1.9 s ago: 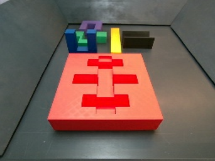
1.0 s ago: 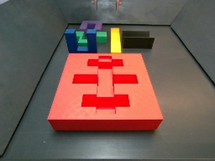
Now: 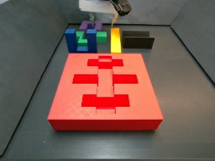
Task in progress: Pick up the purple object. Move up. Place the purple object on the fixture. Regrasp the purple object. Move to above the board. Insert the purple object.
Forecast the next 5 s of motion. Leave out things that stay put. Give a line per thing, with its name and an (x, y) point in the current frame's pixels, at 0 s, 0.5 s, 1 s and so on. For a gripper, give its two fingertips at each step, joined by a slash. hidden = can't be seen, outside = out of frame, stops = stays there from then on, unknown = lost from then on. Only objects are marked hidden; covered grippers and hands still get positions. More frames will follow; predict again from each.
purple U-shaped block: (91, 27) (91, 27) (91, 27) (91, 26) (90, 25) (90, 24) (89, 21) (88, 17) (92, 14) (100, 15) (108, 15)
gripper: (111, 28)/(94, 26) (108, 30)/(91, 28) (106, 33)/(89, 31) (101, 32)/(94, 31) (101, 32)/(93, 31) (100, 30)/(93, 29) (100, 27)/(92, 26) (99, 20)/(91, 19) (104, 17)/(95, 17) (113, 17)/(104, 17) (122, 18)/(113, 18)

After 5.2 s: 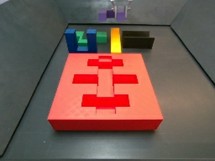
purple U-shaped block: (112, 15) (120, 16) (128, 16) (136, 18) (140, 24) (144, 28) (143, 30) (140, 32) (138, 33) stops
gripper: (126, 17)/(116, 17) (134, 15)/(125, 15) (144, 14)/(134, 15) (151, 15)/(141, 16) (156, 22)/(145, 22) (161, 25)/(151, 26) (159, 28)/(149, 29) (155, 30)/(145, 30) (153, 32)/(143, 32) (161, 27)/(138, 28) (163, 23)/(141, 23)

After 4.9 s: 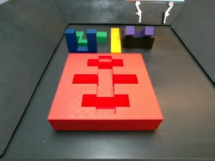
gripper: (163, 23)/(140, 23) (164, 24)/(142, 22) (166, 25)/(143, 24) (167, 26)/(143, 27) (165, 28)/(142, 29) (163, 25)/(140, 26) (160, 25)/(138, 25) (160, 27)/(138, 27) (161, 31)/(140, 31) stops

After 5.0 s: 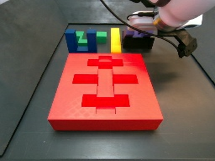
purple U-shaped block: (138, 34) (138, 34) (139, 33) (139, 33) hidden hidden hidden hidden hidden hidden (85, 1)
gripper: (160, 32)/(139, 32) (160, 32)/(139, 32) (153, 32)/(143, 32) (153, 32)/(143, 32) (154, 32)/(144, 32) (162, 7)/(151, 7) outside outside outside outside outside

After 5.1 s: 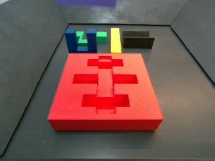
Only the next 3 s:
purple U-shaped block: (85, 1) (104, 22) (105, 40) (106, 58) (106, 76) (105, 84) (105, 90)
gripper: outside (140, 9)/(115, 10) (146, 42)/(123, 44) (140, 58)/(119, 59) (135, 66)/(115, 68) (132, 75)/(113, 76) (131, 81)/(113, 82)

